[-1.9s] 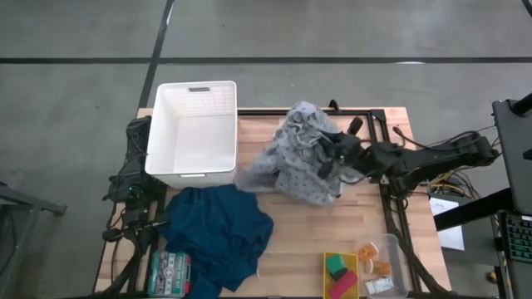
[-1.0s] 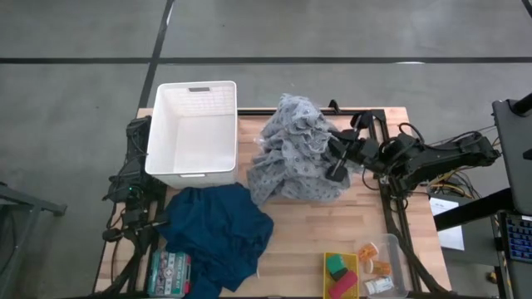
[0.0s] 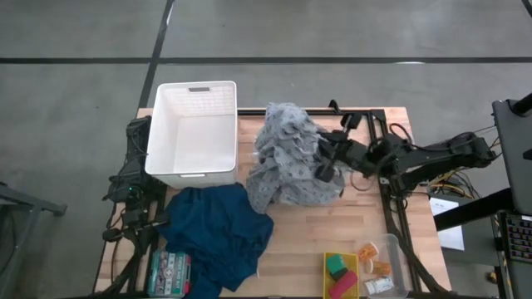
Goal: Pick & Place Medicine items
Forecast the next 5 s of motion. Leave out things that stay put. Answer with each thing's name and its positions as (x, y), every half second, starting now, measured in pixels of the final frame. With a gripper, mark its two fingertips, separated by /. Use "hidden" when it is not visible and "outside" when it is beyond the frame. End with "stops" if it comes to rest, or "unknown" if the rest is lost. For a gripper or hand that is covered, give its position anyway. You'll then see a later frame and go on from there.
gray patterned gown: (291, 160) (263, 123) (247, 75) (233, 81) (209, 116) (209, 132) (215, 140) (218, 145) (214, 145) stops
robot's right gripper: (310, 131)/(310, 131) (275, 84)/(275, 84) (268, 27)/(268, 27) (262, 28)/(262, 28) (209, 63)/(209, 63) (197, 89)/(197, 89) (203, 111)/(203, 111) (209, 119)/(209, 119) (202, 127)/(202, 125) (204, 122)/(206, 112) (204, 118)/(209, 103)

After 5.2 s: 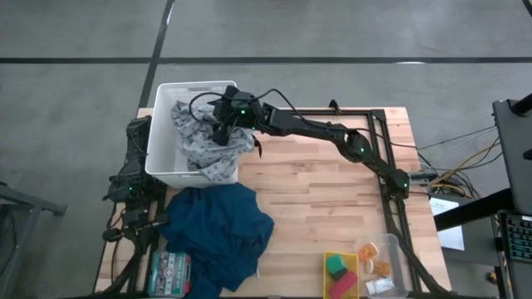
robot's right gripper: (204, 119)/(209, 104) (207, 104)/(212, 87) (251, 115)/(255, 100) (257, 137)/(259, 125) (260, 133)/(264, 122) (247, 133)/(249, 123) (234, 128)/(235, 117) (227, 133)/(226, 122) (220, 136)/(218, 124) (214, 138)/(213, 126) (209, 143)/(207, 130)

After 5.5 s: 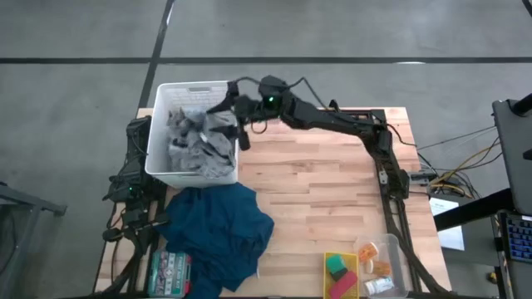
robot's right gripper: (210, 129)/(207, 114) (226, 124)/(223, 110) (239, 145)/(234, 133) (244, 125)/(241, 111) (274, 113)/(275, 98) (312, 118)/(316, 105) (331, 131)/(334, 119) (346, 138)/(348, 127) (360, 138)/(362, 128) (350, 139)/(354, 130) (350, 140)/(354, 130)

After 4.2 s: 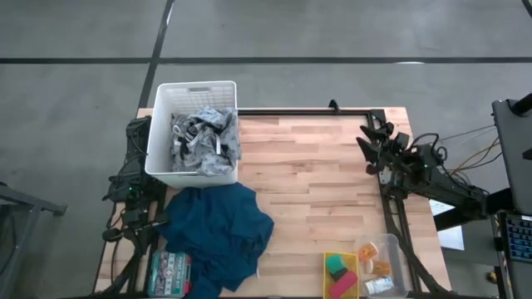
robot's left gripper: (144, 255)/(141, 256) (144, 255)/(141, 256) (144, 255)/(141, 256) (144, 255)/(141, 256) (144, 255)/(141, 256) (144, 255)/(141, 256) (144, 255)/(141, 256) (144, 255)/(141, 256) (144, 255)/(141, 256) (133, 255)/(129, 256) (126, 260)/(122, 262)
robot's right gripper: (355, 137)/(359, 127) (354, 138)/(357, 128) (347, 142)/(351, 132) (340, 148)/(345, 138) (336, 153)/(341, 143) stops

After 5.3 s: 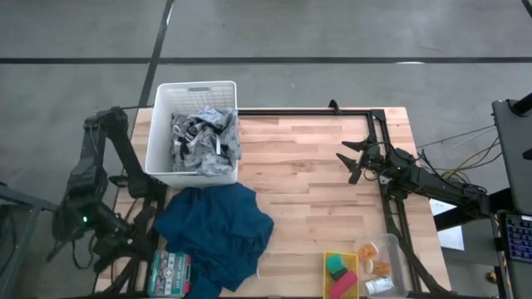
robot's left gripper: (155, 259)/(153, 262) (182, 272)/(179, 275) (217, 247)/(215, 251) (223, 246)/(221, 249) (219, 248)/(218, 251) (219, 246)/(217, 249) (223, 238)/(222, 242) (225, 233)/(216, 256) (219, 235)/(215, 255) (215, 234)/(205, 255) (213, 229)/(201, 249)

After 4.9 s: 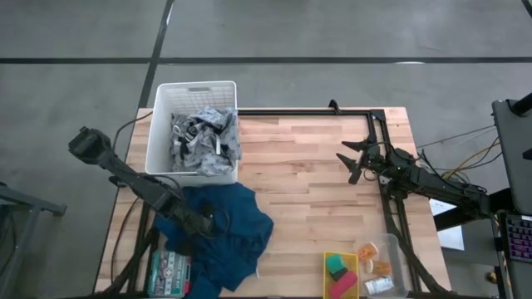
dark blue garment: (215, 235) (215, 234) (216, 234) (217, 234) (221, 236) (227, 238) (234, 248) (236, 247) (223, 228) (193, 195) (196, 197)
robot's left gripper: (213, 229)/(202, 249) (214, 226)/(203, 246) (216, 228)/(206, 246) (215, 236)/(212, 241) (215, 239)/(215, 240) (224, 244)/(223, 244) (233, 251)/(232, 251) (239, 237)/(239, 239) (197, 170)/(196, 172) (127, 103)/(127, 105) (151, 95)/(152, 97)

